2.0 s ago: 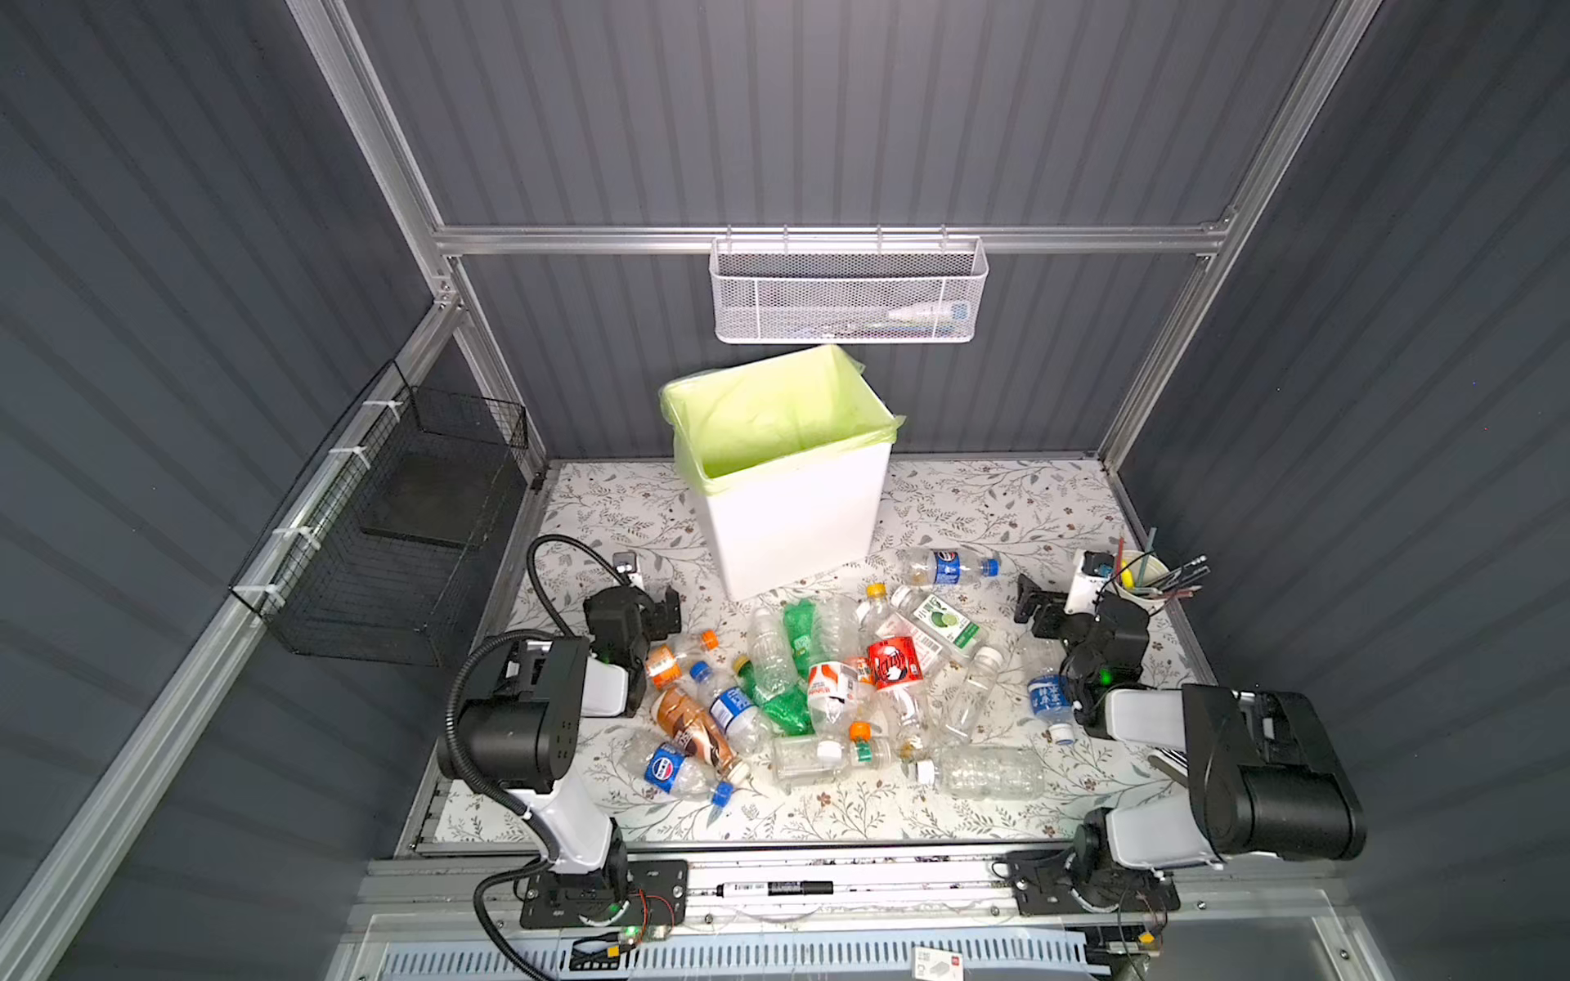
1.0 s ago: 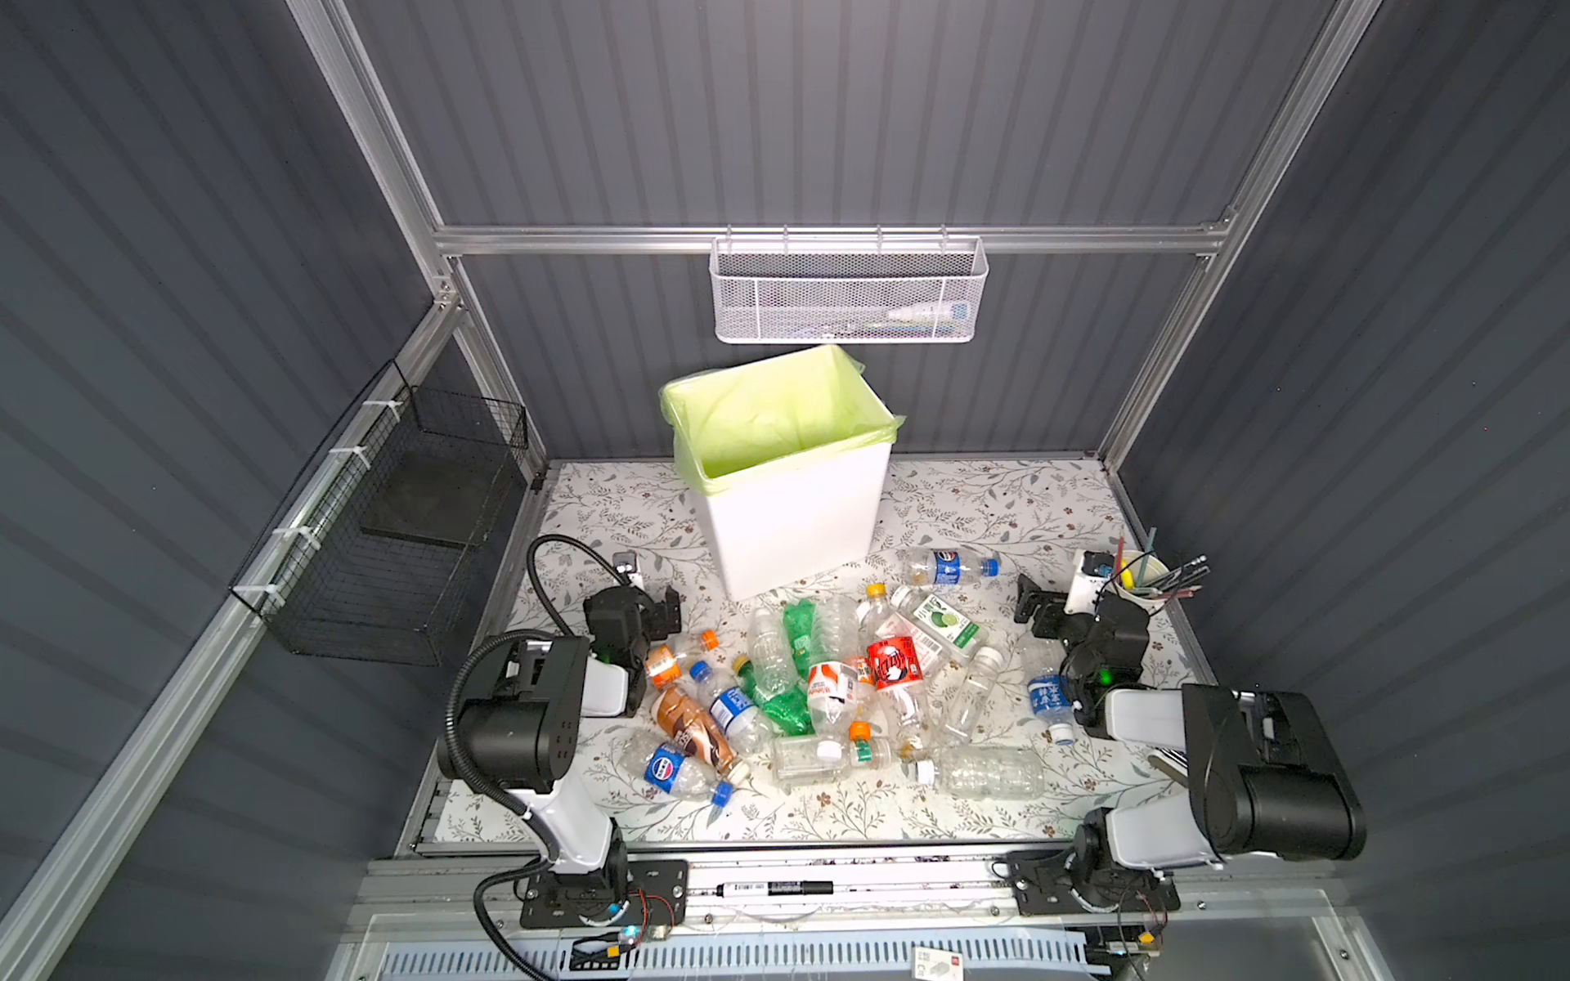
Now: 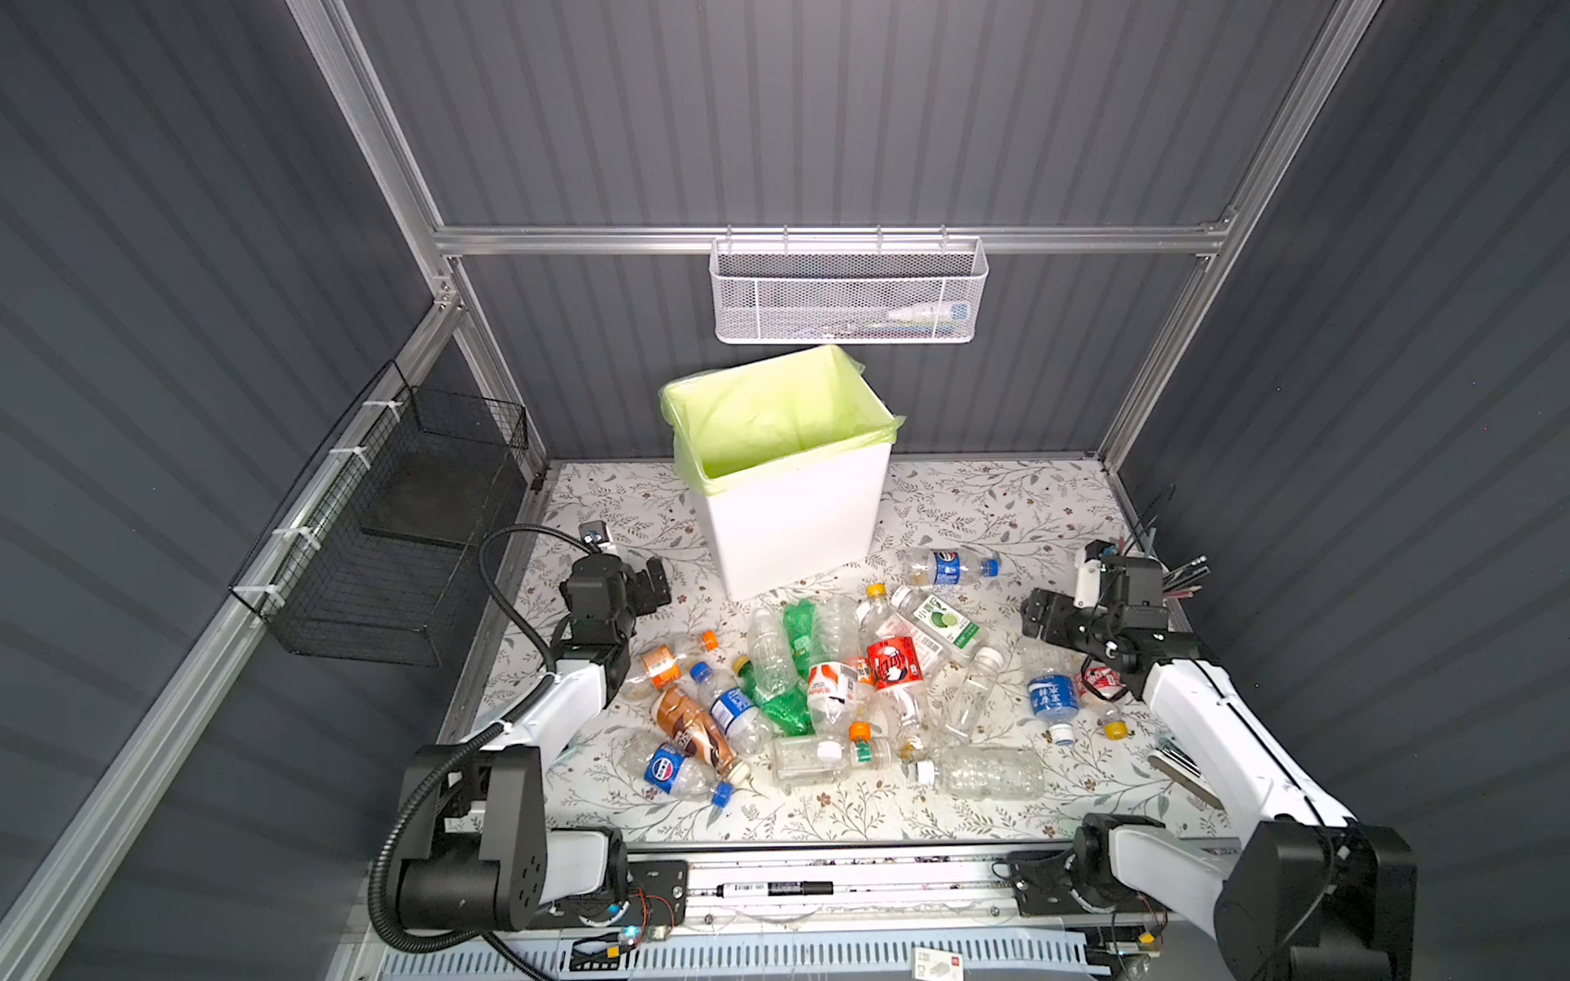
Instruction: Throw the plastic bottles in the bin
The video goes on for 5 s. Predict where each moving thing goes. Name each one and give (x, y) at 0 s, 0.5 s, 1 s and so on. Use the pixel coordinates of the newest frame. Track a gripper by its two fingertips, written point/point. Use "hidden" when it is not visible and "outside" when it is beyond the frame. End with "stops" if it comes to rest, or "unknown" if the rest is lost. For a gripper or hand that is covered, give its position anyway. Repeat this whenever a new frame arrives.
clear bottle with blue label and white cap: (1048, 687) (1047, 688) (1041, 693) (1046, 666) (1065, 508) (1033, 346) hidden hidden hidden hidden hidden
robot's left gripper: (595, 574)/(655, 561) (604, 586)/(663, 572) (602, 585)/(662, 570) (601, 586)/(661, 571) (601, 594)/(660, 578) (600, 595)/(660, 577) (598, 610)/(658, 590) (601, 641)/(661, 612) (607, 640)/(670, 621) (635, 613)/(699, 605) (638, 611)/(701, 600)
robot's right gripper: (1026, 602)/(1080, 615) (1019, 652)/(1069, 666) (1016, 667)/(1062, 680) (1020, 660)/(1054, 668) (1102, 474)/(1140, 484) (888, 315)/(920, 317) (891, 363)/(943, 365) (957, 498)/(1008, 509) (981, 574)/(1032, 590) (922, 615)/(968, 619) (884, 660)/(928, 659)

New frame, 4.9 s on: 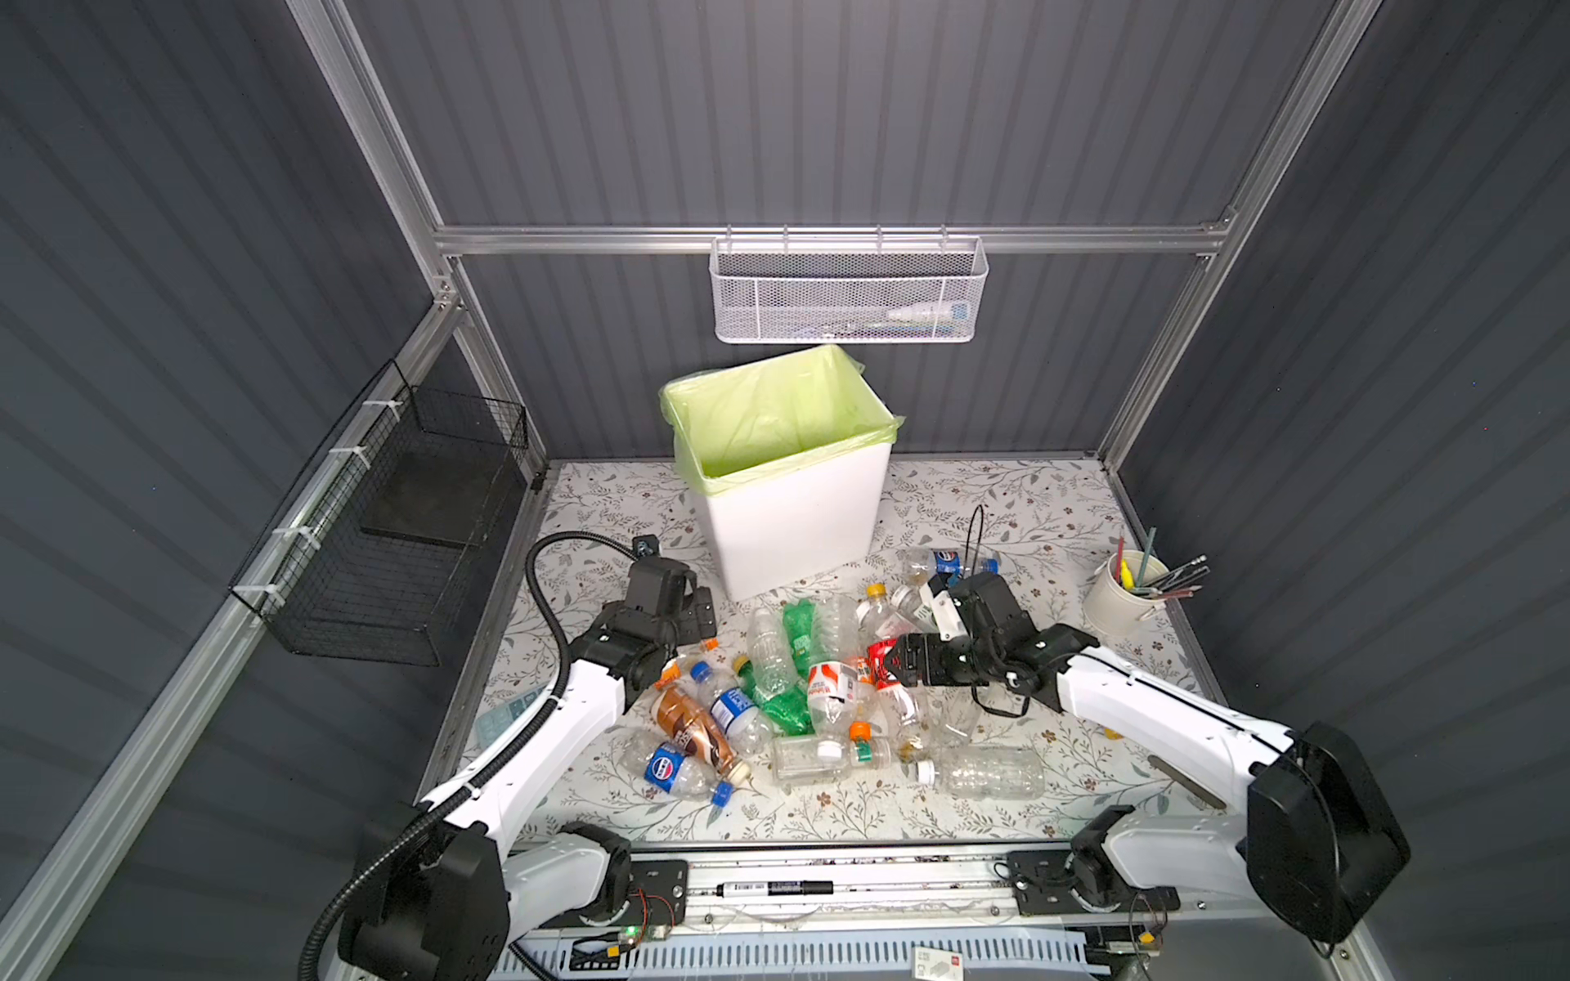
large red-label bottle with yellow cap: (893, 665) (893, 665) (893, 665) (895, 661) (918, 611) (999, 395) (925, 350) hidden hidden hidden hidden
robot's left gripper: (638, 611)/(701, 601) (638, 611)/(701, 600) (638, 611)/(701, 600) (637, 611)/(700, 600) (637, 614)/(699, 603) (638, 614)/(700, 602) (640, 609)/(703, 597) (644, 602)/(709, 593) (743, 612)/(807, 620) (805, 626)/(869, 640) (807, 640)/(868, 657)
robot's right gripper: (886, 660)/(930, 659) (879, 665)/(921, 663) (878, 669)/(917, 666) (879, 668)/(909, 665) (905, 626)/(932, 626) (1046, 428)/(1079, 430) (865, 286)/(899, 289) (883, 337)/(940, 337) (968, 517)/(1024, 529) (1003, 584)/(1058, 605) (1006, 589)/(1060, 612)

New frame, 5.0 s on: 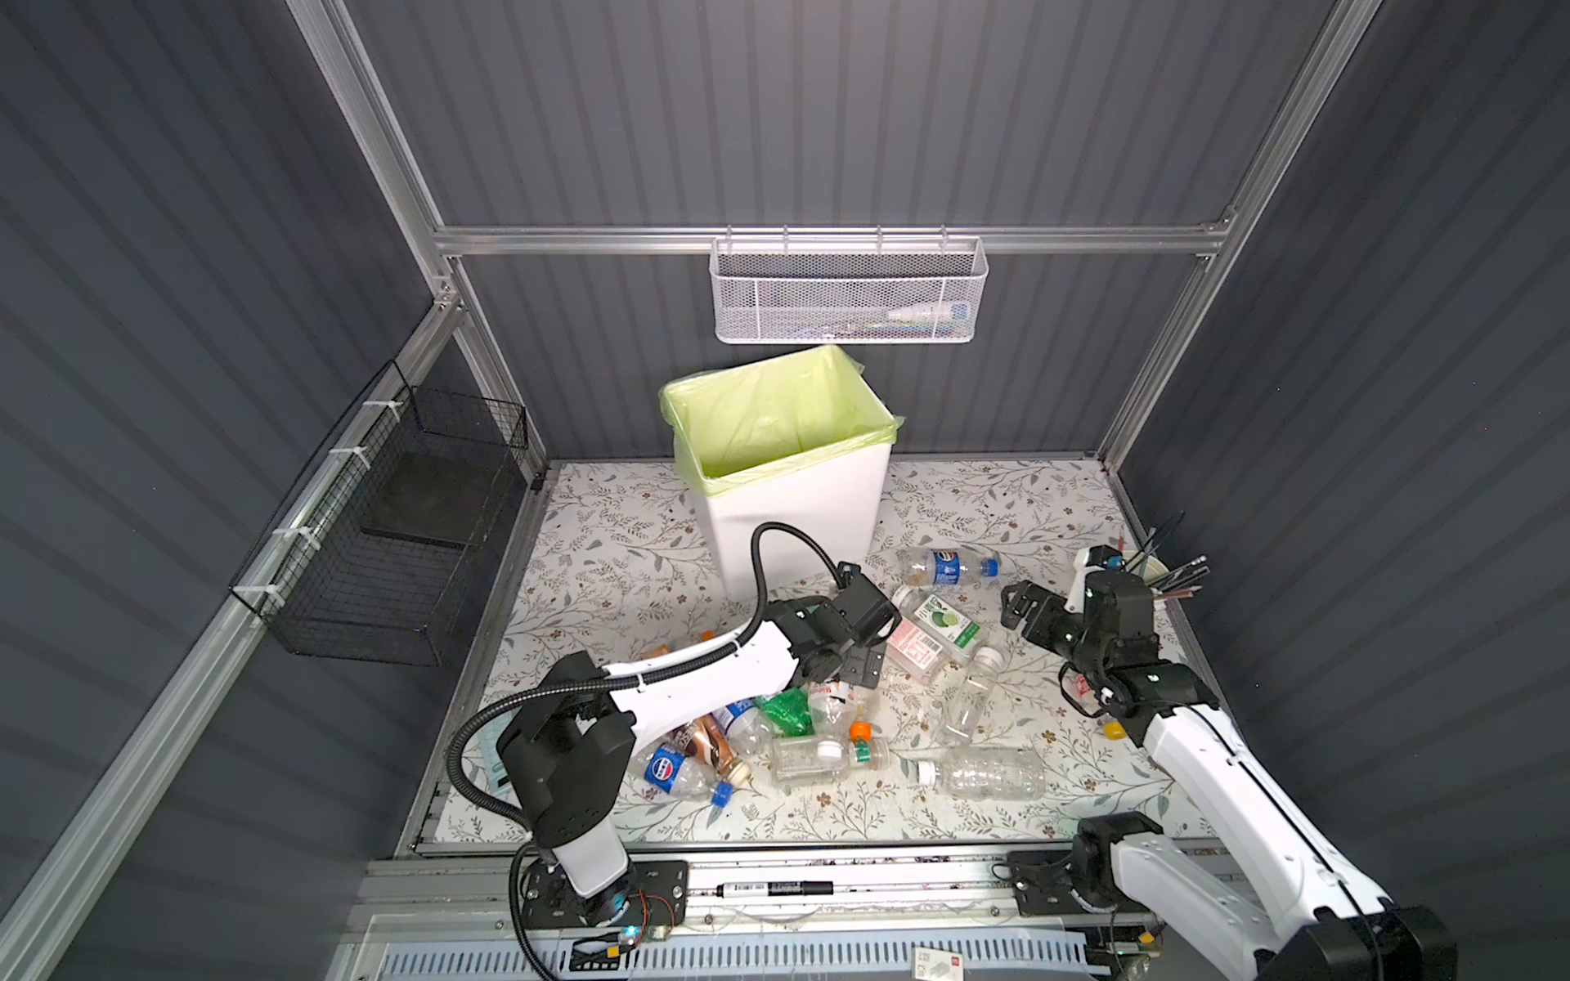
clear bottle with red and white label: (832, 674) (832, 674) (833, 673) (835, 669) (838, 572) (804, 410) (759, 404) hidden hidden hidden hidden
robot's left gripper: (807, 640)/(868, 657) (808, 649)/(868, 666) (816, 656)/(866, 670) (825, 656)/(863, 666) (831, 621)/(870, 631) (779, 391)/(842, 417) (718, 297)/(788, 312) (654, 306)/(745, 328) (656, 483)/(730, 493) (610, 523)/(686, 517) (613, 536)/(687, 528)
robot's right gripper: (1006, 589)/(1060, 612) (1008, 595)/(1061, 618) (1012, 595)/(1065, 620) (1015, 598)/(1068, 624) (1018, 599)/(1071, 624) (1041, 587)/(1098, 611) (1042, 586)/(1099, 610) (1036, 595)/(1090, 624) (971, 639)/(1023, 665) (958, 671)/(998, 689) (963, 678)/(985, 688)

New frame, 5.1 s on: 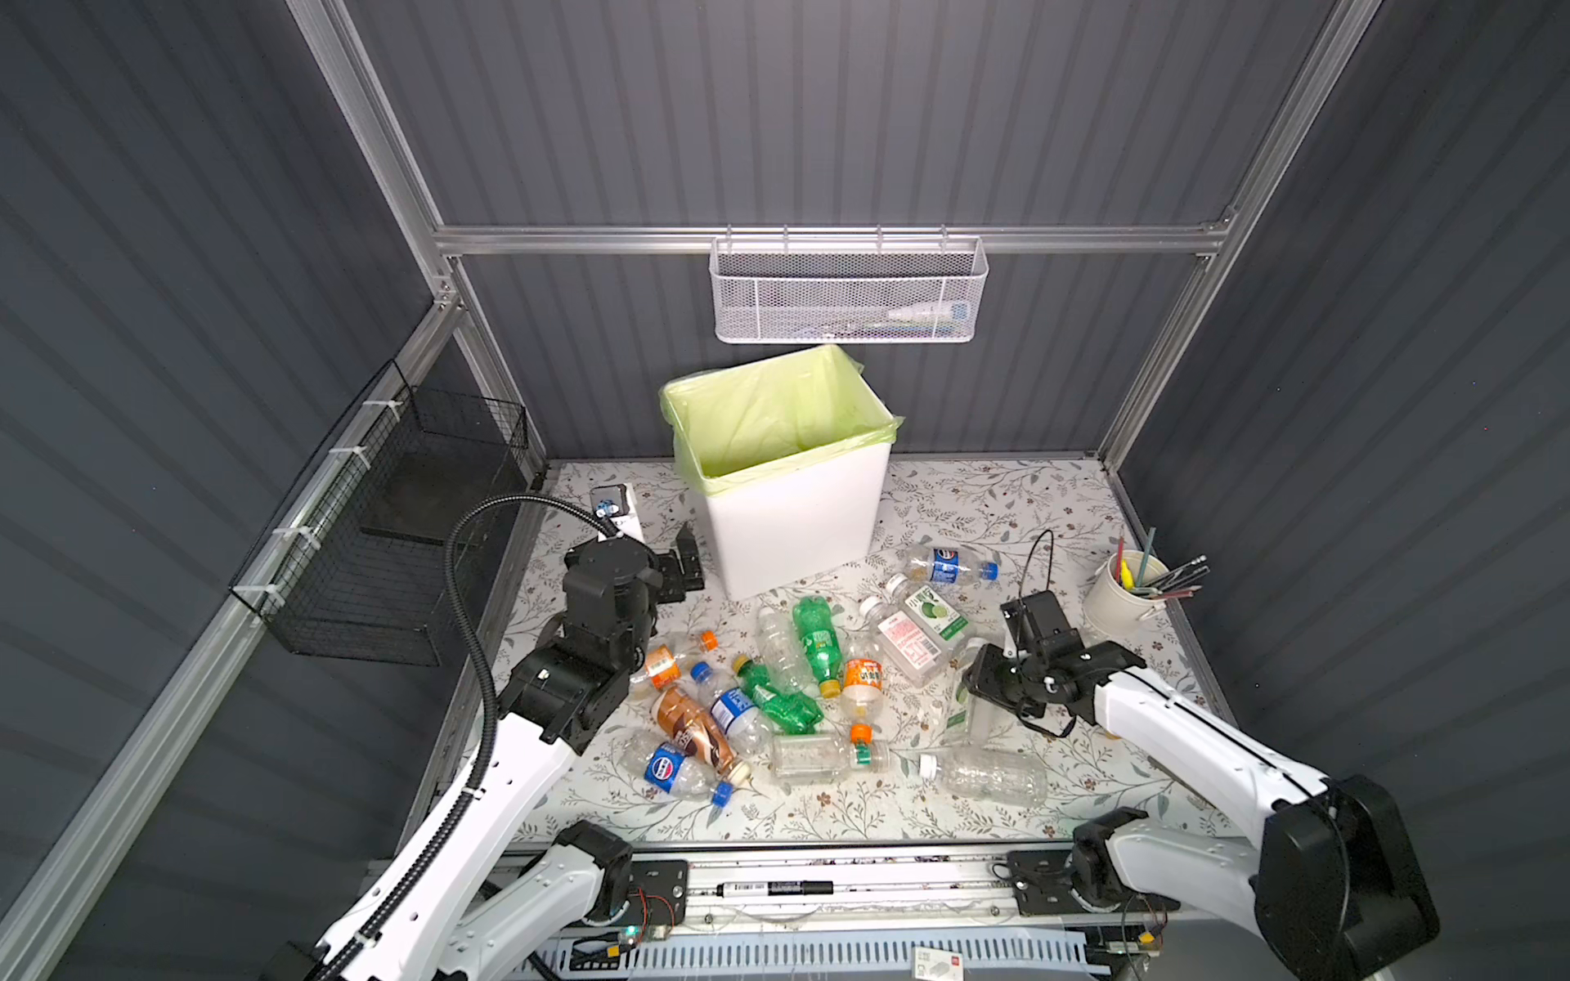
clear bottle with lime label: (976, 697) (1030, 608) (1038, 336) (790, 422) hidden hidden hidden hidden hidden hidden hidden
large clear unlabelled bottle: (984, 775) (984, 775) (984, 775) (984, 775) (984, 775) (984, 775) (984, 775) (973, 752) (917, 636) (862, 521) (829, 451)
robot's left gripper: (613, 536)/(687, 528) (606, 558)/(678, 544) (614, 586)/(683, 570) (626, 586)/(694, 572) (647, 576)/(714, 570) (707, 567)/(773, 584) (857, 595)/(904, 651) (1009, 728)/(1023, 800) (987, 758)/(993, 804) (970, 621)/(990, 659) (755, 335)/(813, 363)
robot's right gripper: (966, 675)/(987, 685) (1027, 597)/(1046, 606) (1030, 336)/(1046, 341) (841, 376)/(891, 380) (946, 514)/(1004, 525) (1030, 634)/(1079, 681) (1056, 654)/(1105, 704) (1073, 623)/(1126, 665) (1071, 629)/(1118, 670) (1064, 614)/(1107, 654) (1055, 599)/(1091, 639)

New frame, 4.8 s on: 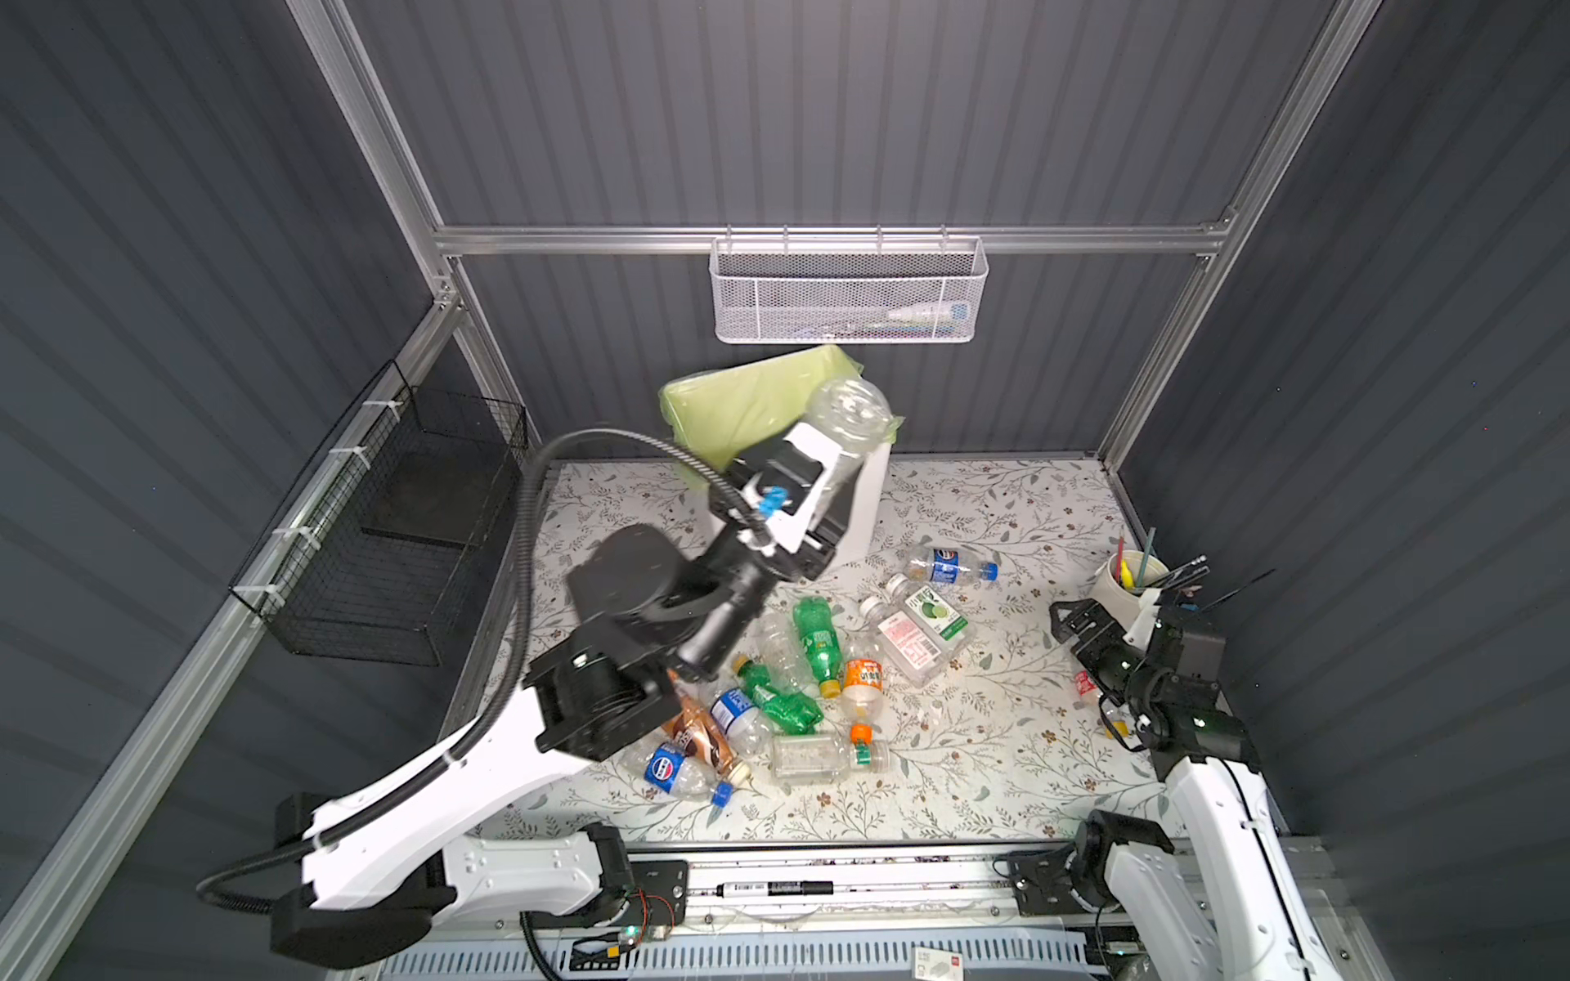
small red-label bottle with yellow cap: (1096, 679) (1096, 679) (1096, 679) (1096, 679) (1096, 679) (1082, 662) (1074, 655) (1066, 648) (1076, 603) (1098, 532) (1121, 461)
robot's left gripper: (822, 425)/(872, 460) (752, 320)/(812, 342) (714, 340)/(792, 365) (701, 459)/(770, 479) (691, 503)/(758, 515) (690, 511)/(758, 522) (690, 515)/(757, 525) (681, 525)/(748, 533) (673, 532)/(741, 538) (670, 533)/(738, 538) (655, 545)/(724, 544)
robot's right gripper: (1056, 605)/(1094, 645) (1050, 600)/(1087, 639) (1064, 601)/(1108, 640) (1073, 616)/(1131, 652) (1061, 646)/(1116, 681) (1051, 655)/(1100, 684) (1060, 630)/(1119, 657) (1048, 620)/(1102, 634) (1042, 628)/(1085, 637) (1041, 601)/(1075, 609) (1099, 450)/(1133, 461)

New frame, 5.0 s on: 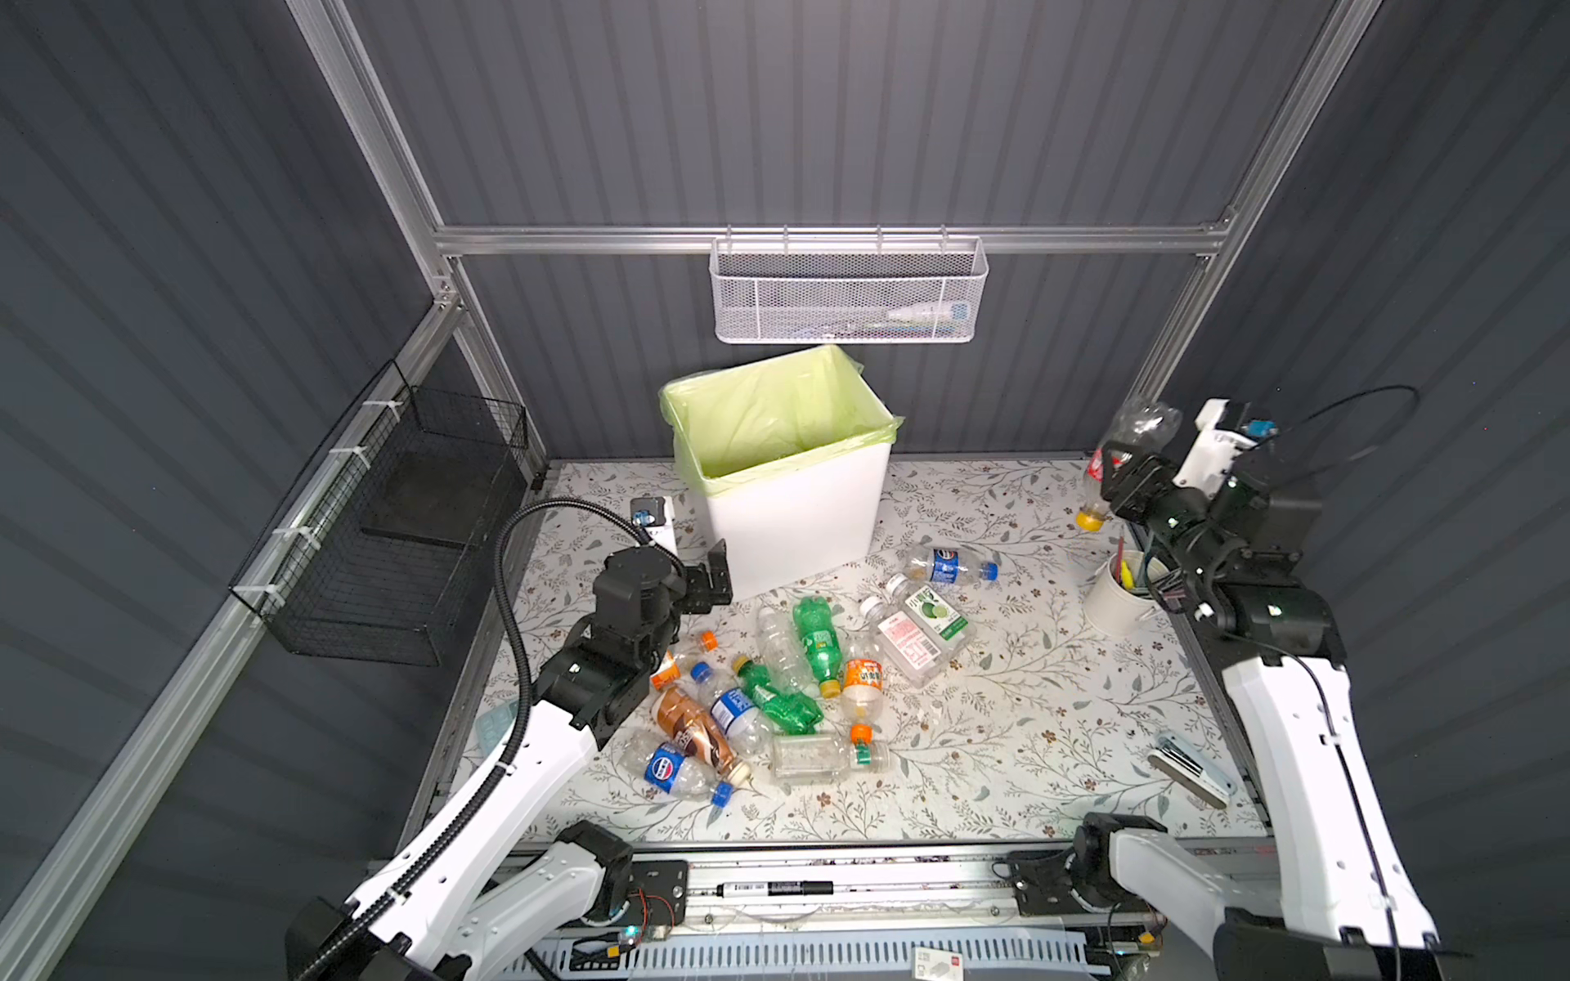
small red-label bottle with yellow cap: (1121, 461) (898, 396) hidden hidden hidden hidden hidden hidden hidden hidden hidden
orange-label bottle with orange cap: (861, 682) (861, 682) (861, 682) (861, 682) (861, 682) (861, 682) (861, 682) (861, 682) (861, 680) (860, 613) (864, 472)
robot's left gripper: (655, 545)/(724, 544) (653, 555)/(721, 553) (649, 562)/(718, 560) (662, 567)/(729, 568) (666, 599)/(730, 594) (677, 626)/(741, 621) (676, 630)/(741, 626) stops
robot's right gripper: (1099, 450)/(1133, 461) (926, 289)/(951, 294) (835, 370)/(891, 372) (931, 469)/(992, 473) (921, 602)/(975, 601) (904, 630)/(952, 634) (865, 654)/(906, 665) (852, 667)/(889, 681) (848, 668)/(878, 680) (857, 642)/(877, 650) (982, 448)/(1010, 447)

